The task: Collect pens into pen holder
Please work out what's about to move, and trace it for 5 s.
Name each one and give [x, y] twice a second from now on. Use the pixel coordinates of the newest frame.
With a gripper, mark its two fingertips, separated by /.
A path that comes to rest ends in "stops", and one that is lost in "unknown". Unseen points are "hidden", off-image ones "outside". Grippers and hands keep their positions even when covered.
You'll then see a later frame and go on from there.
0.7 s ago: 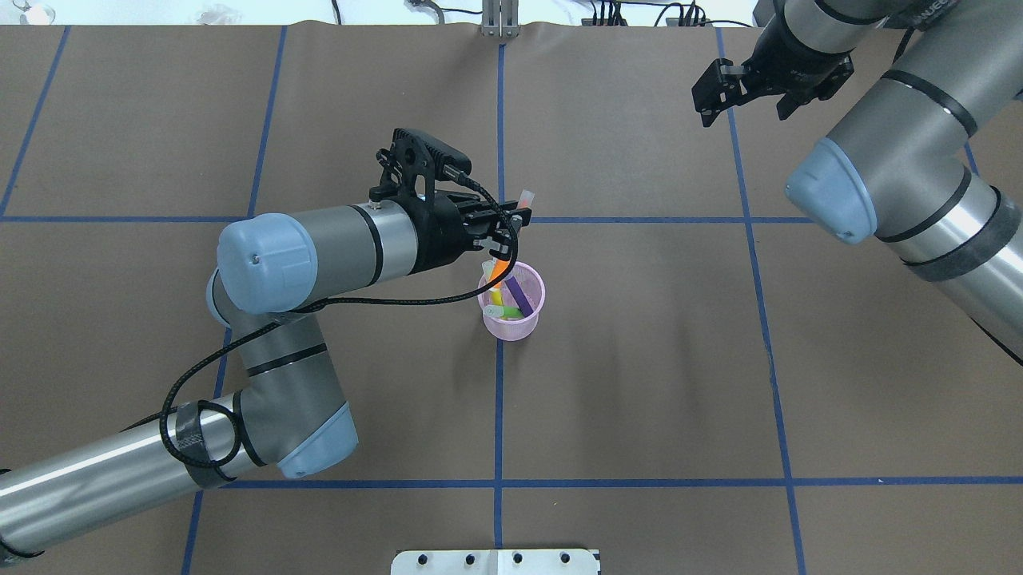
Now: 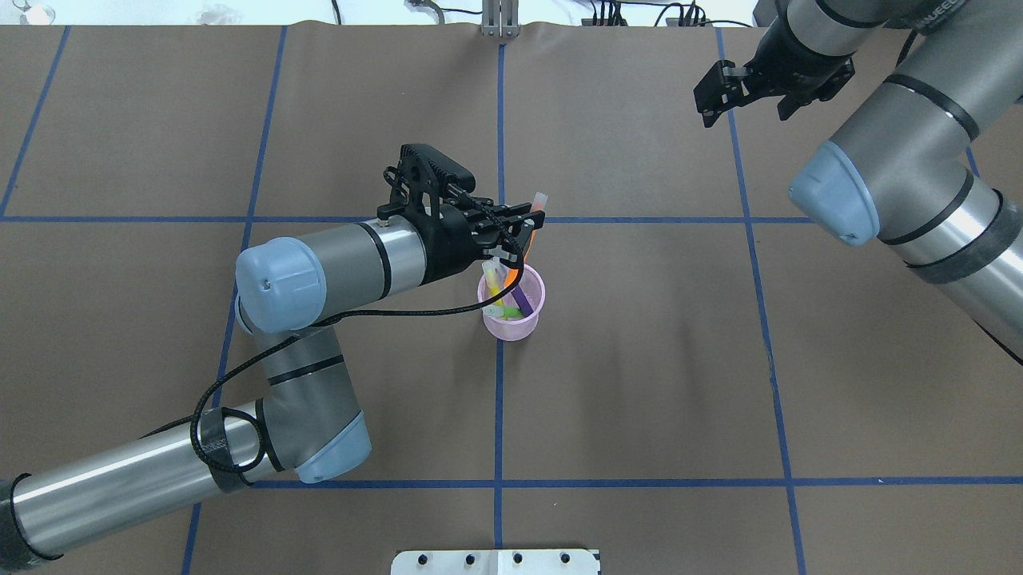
orange highlighter pen: [523, 244] [525, 263] [528, 281] [529, 289] stops
robot's left gripper: [535, 211]/[544, 217] [527, 215]/[562, 238] [498, 199]/[548, 231] [378, 172]/[432, 205] [172, 136]/[225, 180] outside outside outside outside outside outside
robot's right gripper: [708, 121]/[777, 115] [709, 122]/[778, 116] [715, 121]/[783, 113] [806, 94]/[874, 80] [970, 110]/outside outside outside outside outside stops

